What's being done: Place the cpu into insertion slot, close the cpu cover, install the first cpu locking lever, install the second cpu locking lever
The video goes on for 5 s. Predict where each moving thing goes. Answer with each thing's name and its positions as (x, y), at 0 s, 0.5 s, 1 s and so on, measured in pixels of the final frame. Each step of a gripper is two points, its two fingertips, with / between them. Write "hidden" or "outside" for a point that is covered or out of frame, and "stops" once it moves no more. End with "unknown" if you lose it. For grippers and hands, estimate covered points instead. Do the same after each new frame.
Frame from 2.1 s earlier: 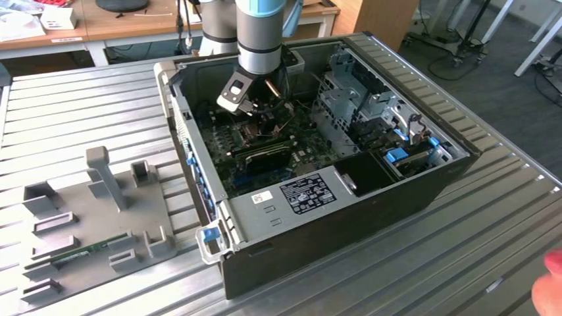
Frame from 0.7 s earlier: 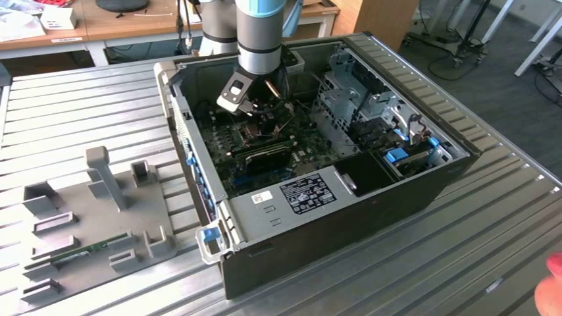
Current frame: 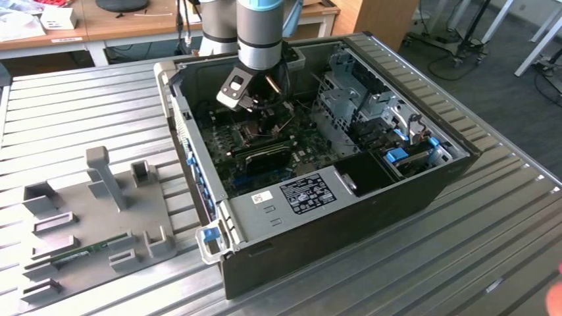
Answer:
gripper: (264, 136)/(255, 121) (264, 133)/(255, 118) (265, 132)/(256, 117) (265, 132)/(255, 117) (264, 130)/(254, 115) (263, 130)/(255, 116) (262, 128)/(256, 119) (260, 125)/(258, 122) stops

